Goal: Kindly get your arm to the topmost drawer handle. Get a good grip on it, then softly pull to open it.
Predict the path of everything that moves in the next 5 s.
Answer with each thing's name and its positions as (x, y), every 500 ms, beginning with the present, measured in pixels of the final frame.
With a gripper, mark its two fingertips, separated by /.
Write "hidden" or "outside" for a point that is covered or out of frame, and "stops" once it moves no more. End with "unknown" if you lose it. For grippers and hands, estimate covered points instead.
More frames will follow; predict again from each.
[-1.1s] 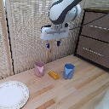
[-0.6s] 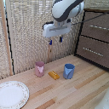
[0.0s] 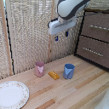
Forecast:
brown fabric drawer with light handle: (98, 26) (98, 26) (98, 26) (98, 26) (98, 26) (98, 26) (98, 26) (98, 26) (97, 27) (97, 28) (96, 29)
gripper: (66, 36)/(57, 40) (71, 35)/(63, 41) (74, 31)/(67, 38) (79, 28)/(72, 36) (83, 26)/(77, 35) (89, 24)/(83, 34) (96, 22)/(91, 32) (103, 24)/(97, 34) (103, 25)/(98, 35) (102, 26)/(101, 30) (95, 29)/(95, 31)

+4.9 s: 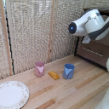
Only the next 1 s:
brown fabric drawer with light handle: (96, 28) (94, 30) (92, 31)
gripper: (97, 29)/(96, 30) (92, 31)/(92, 32) (92, 30)/(90, 35)

